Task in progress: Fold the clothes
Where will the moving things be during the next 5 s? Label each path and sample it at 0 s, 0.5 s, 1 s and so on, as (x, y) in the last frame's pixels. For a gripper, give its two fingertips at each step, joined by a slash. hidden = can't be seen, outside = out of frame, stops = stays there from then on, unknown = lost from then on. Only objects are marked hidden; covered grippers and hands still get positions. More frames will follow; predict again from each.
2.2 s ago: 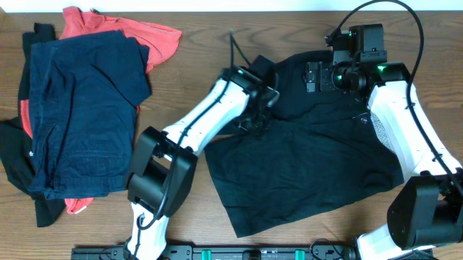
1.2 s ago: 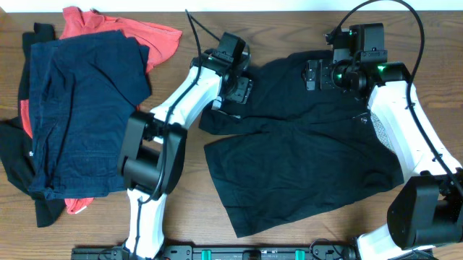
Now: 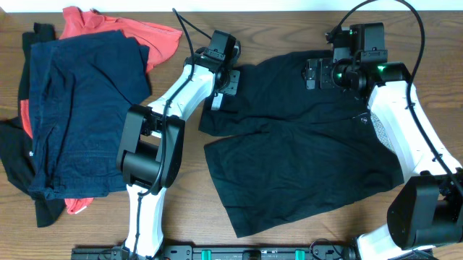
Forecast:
robot's left gripper: (221, 79)/(236, 83) (227, 79)/(230, 80) (226, 68)/(227, 68) (203, 44)/(205, 44) (213, 68)/(229, 70) (217, 76)/(233, 77) (232, 79)/(243, 81) (225, 78)/(234, 80) (229, 79)/(229, 79) (217, 44)/(217, 44) (186, 31)/(217, 33)

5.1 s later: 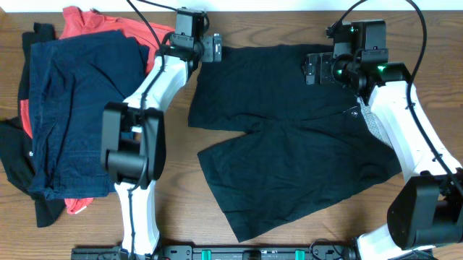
black shorts: (291, 134) (291, 134) (291, 134) (291, 134) (291, 134) (291, 134) (291, 134) (284, 130) (272, 123) (263, 117) (263, 117)
robot's left gripper: (185, 40)/(217, 42) (179, 101)/(215, 104) (200, 132)/(231, 139) (201, 139)/(229, 151) (206, 157)/(221, 164) (209, 153)/(213, 154) (205, 152)/(219, 159) (199, 129)/(214, 134) (165, 121)/(195, 125) (157, 136)/(193, 133) (170, 193)/(204, 184)
robot's right gripper: (303, 67)/(337, 64) (324, 101)/(361, 102) (320, 120)/(355, 122) (318, 126)/(352, 128) (318, 122)/(351, 124) (317, 122)/(350, 124) (316, 121)/(350, 123) (316, 118)/(349, 120) (315, 117)/(347, 118) (326, 133)/(363, 138) (335, 153)/(372, 166)

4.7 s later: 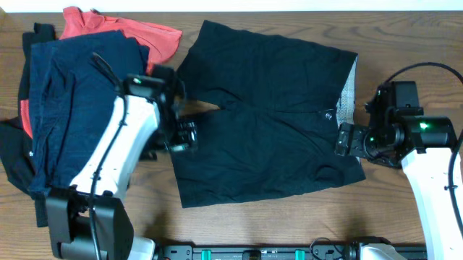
black shorts: (263, 117) (263, 117) (263, 117) (263, 115) (262, 113) (263, 110) (263, 107) (265, 117) (264, 123) (268, 118) (268, 114)
robot's left gripper: (161, 163)/(197, 157) (174, 202)/(207, 191) (196, 207)/(197, 206) (197, 192)/(197, 192) (186, 184)/(187, 184) (186, 183)/(187, 182) (182, 157)/(183, 157) (170, 158)/(171, 158) (167, 140)/(168, 140) (187, 83)/(188, 83) (200, 67)/(201, 67)
robot's right gripper: (337, 145)/(376, 156) (332, 154)/(368, 166) (330, 155)/(365, 167) (337, 170)/(365, 182) (336, 174)/(361, 186) (343, 184)/(343, 184) (348, 173)/(348, 173) (365, 170)/(365, 170) (368, 158)/(368, 158) (358, 131)/(358, 131) (356, 113)/(356, 113)

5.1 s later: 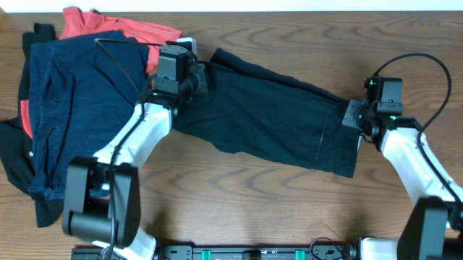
black shorts: (268, 113) (269, 109) (270, 108) (273, 106) (275, 102) stops
robot's left gripper: (202, 66)/(203, 66) (189, 59)/(220, 59) (189, 89)/(219, 93) (186, 96)/(216, 100) (185, 95)/(215, 100) (184, 96)/(215, 100) (192, 95)/(217, 99) (196, 94)/(200, 94) stops
robot's right gripper: (355, 111)/(355, 111) (343, 95)/(371, 104) (333, 121)/(365, 131) (340, 132)/(345, 134) (351, 114)/(354, 115) (356, 100)/(375, 100) (342, 98)/(366, 99) (350, 106)/(370, 112) (358, 104)/(381, 113) (358, 103)/(378, 110) (345, 103)/(353, 106)

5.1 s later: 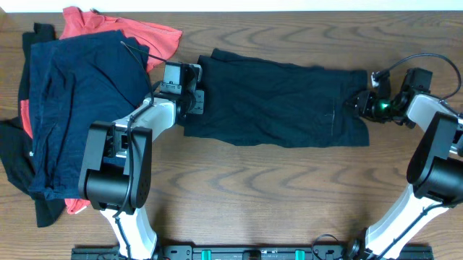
black shorts: (276, 102) (293, 107) (287, 97) (274, 83) (281, 82) (301, 89) (304, 90) (304, 90) (292, 84) (272, 77) (258, 79)
robot's left gripper: (197, 95)/(198, 95) (203, 98)/(204, 98) (230, 101)/(231, 101) (231, 101)/(232, 102) (231, 101)/(231, 101) (227, 79)/(227, 80) (222, 79)/(223, 79) (225, 85)/(226, 85) (229, 93)/(230, 93) stops
robot's right gripper: (345, 107)/(348, 109) (365, 116)/(365, 117) (375, 99)/(375, 99) (320, 60)/(320, 60) (338, 41)/(338, 41) (363, 67)/(363, 67) (358, 69)/(358, 69) (348, 68)/(348, 68) (333, 56)/(334, 56) (287, 36)/(287, 36) (256, 58)/(256, 58)

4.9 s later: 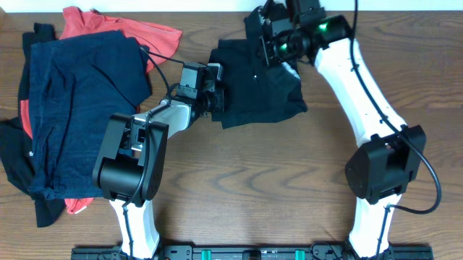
black shorts: (258, 78) (256, 82) (253, 84) (250, 83) (249, 83) (250, 82) (266, 78) (338, 70) (379, 63) (391, 58) (396, 55)
robot's left gripper: (227, 94)/(227, 94) (207, 90)/(229, 91) (191, 81)/(222, 82) (147, 74)/(181, 69) (147, 74)/(181, 70) stops
robot's right gripper: (258, 54)/(258, 54) (254, 67)/(254, 67) (230, 68)/(252, 62) (240, 70)/(256, 66) (226, 110)/(242, 97) (238, 117)/(254, 104) (266, 99)/(284, 94) (337, 84)/(356, 88) (386, 75)/(404, 83) (391, 63)/(412, 71) (395, 58)/(420, 67)

